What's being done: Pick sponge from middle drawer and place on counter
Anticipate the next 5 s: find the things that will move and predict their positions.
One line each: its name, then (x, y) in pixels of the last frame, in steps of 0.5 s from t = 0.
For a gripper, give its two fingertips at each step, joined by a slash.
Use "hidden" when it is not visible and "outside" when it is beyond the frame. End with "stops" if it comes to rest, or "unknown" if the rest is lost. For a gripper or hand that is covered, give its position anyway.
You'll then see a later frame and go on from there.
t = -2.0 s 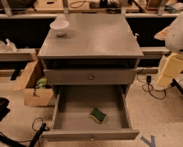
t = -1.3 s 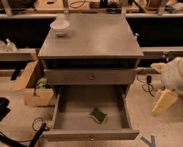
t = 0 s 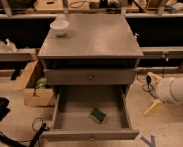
white gripper with yellow fingers: (148, 73)/(144, 115) (139, 81)/(133, 119) (129, 88)/(121, 122) (121, 94)/(112, 124) (117, 96)/(108, 123) (113, 98)/(104, 123) (112, 99)/(102, 123) (110, 101)/(100, 124) (105, 105)/(97, 124) (101, 110)/(95, 123) (99, 111)/(94, 122)

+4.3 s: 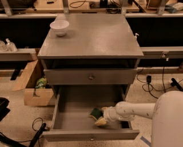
green and yellow sponge: (98, 115) (97, 116) (96, 117) (97, 112) (108, 99) (123, 83) (134, 67) (130, 56) (125, 47) (120, 38) (114, 30)
white gripper with yellow fingers: (102, 109)/(95, 124) (99, 111)/(94, 122) (98, 112)/(93, 122) (99, 106)/(95, 117) (109, 93)/(106, 105) (124, 77)/(122, 90) (136, 60)/(134, 73) (131, 49)/(131, 62) (126, 39)/(126, 52) (122, 31)/(120, 43) (117, 23)/(114, 35)

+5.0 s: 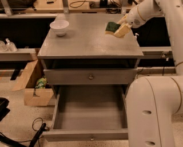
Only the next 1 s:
green and yellow sponge: (114, 30) (111, 32) (110, 32)
white gripper with yellow fingers: (117, 23)/(114, 35) (113, 26)/(110, 37) (113, 26)/(110, 37)

